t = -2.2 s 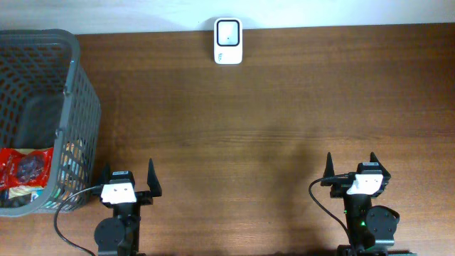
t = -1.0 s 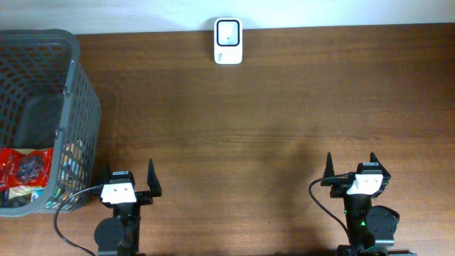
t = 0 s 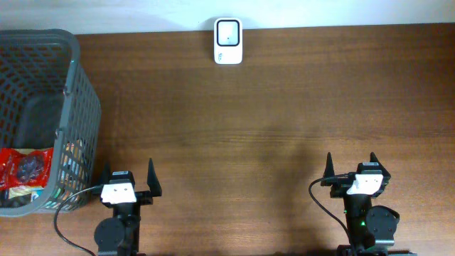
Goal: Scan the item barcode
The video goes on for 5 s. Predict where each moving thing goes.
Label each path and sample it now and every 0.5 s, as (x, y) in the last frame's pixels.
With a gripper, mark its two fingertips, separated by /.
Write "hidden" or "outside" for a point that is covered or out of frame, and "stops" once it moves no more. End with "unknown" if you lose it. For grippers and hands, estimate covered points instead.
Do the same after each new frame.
red snack bag: (26, 168) (26, 168) (26, 168) (26, 168) (26, 168) (26, 168) (26, 168) (26, 167) (27, 162) (23, 138) (39, 117)
robot's left gripper: (108, 164)/(147, 160) (121, 159)/(170, 179) (96, 122)/(154, 147) outside/(63, 53) outside outside/(10, 117) (1, 159)/(26, 130) (25, 165)/(38, 149) (33, 158)/(33, 158) (24, 141)/(24, 141) outside

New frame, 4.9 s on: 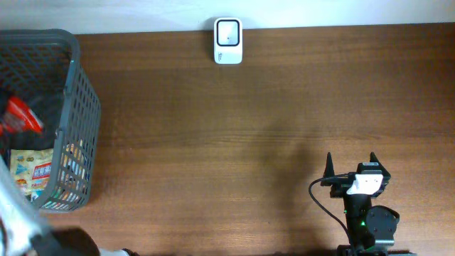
red snack bag: (17, 118) (125, 111) (234, 104) (257, 131) (257, 131) (257, 125) (257, 114) (257, 108) stops
robot's left gripper: outside (117, 40)/(117, 40) (238, 84)/(238, 84) (254, 113)/(284, 126) (252, 128)/(252, 128) (254, 142)/(254, 142) (260, 115)/(260, 115) (256, 107)/(256, 107) (257, 110)/(257, 110) (251, 94)/(257, 95) (20, 76)/(69, 48)

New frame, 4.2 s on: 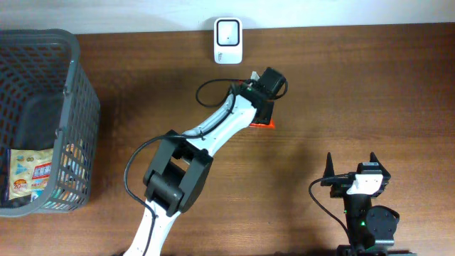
yellow snack bag with blue edges: (43, 172) (43, 172) (43, 172) (43, 172) (43, 171) (43, 171) (63, 159) (122, 138) (181, 117) (215, 122) (222, 131)
robot's left gripper: (253, 113)/(254, 113) (203, 59)/(242, 63) outside (1, 167)/(19, 130) (40, 184)/(51, 159) (48, 169)/(56, 153) (43, 140)/(43, 140) (16, 76)/(16, 76) (193, 81)/(193, 81) (224, 117)/(224, 117) (227, 114)/(228, 114)

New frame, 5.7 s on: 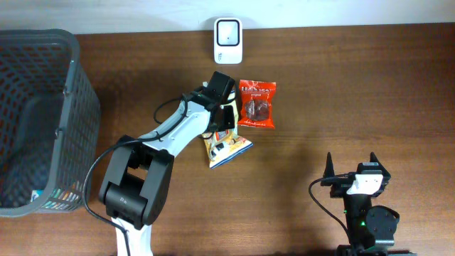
yellow snack bag with blue edges: (224, 129) (234, 133) stops
robot's left gripper: (221, 124)/(221, 124) (239, 125)/(239, 125) (242, 107)/(246, 108) (94, 49)/(136, 34) outside/(6, 55) (4, 157)/(26, 120) (53, 189)/(71, 159) (68, 204)/(84, 179) (71, 187)/(73, 183) (20, 168)/(39, 138) (59, 200)/(79, 171)

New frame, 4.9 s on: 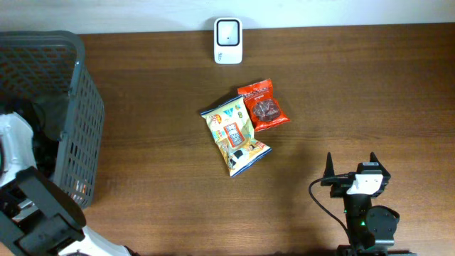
small orange packet: (77, 188) (80, 188) (80, 188) (34, 140) (75, 79) (148, 106) (193, 124) (194, 128) (196, 132) stops
robot's left gripper: (53, 197)/(73, 167) (70, 204)/(88, 176) (83, 191)/(83, 191) (35, 137)/(36, 137) (74, 65)/(74, 65) (191, 106)/(191, 106) (197, 114)/(197, 114) (181, 101)/(208, 102) (130, 62)/(174, 57) outside (26, 178)/(45, 144)

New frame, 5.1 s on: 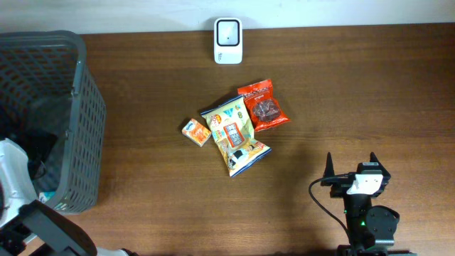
small teal packet: (52, 201) hidden hidden (54, 185) (49, 170) (20, 89) (151, 76) hidden hidden (191, 105) (191, 105)
robot's left gripper: (28, 182)/(46, 148) (49, 196)/(64, 172) (54, 188)/(54, 188) (45, 187)/(66, 157) (57, 180)/(57, 180) (16, 104)/(16, 104) (161, 67)/(161, 67) (195, 97)/(195, 97) (181, 102)/(211, 105) (171, 72)/(185, 73) (139, 113)/(139, 113)

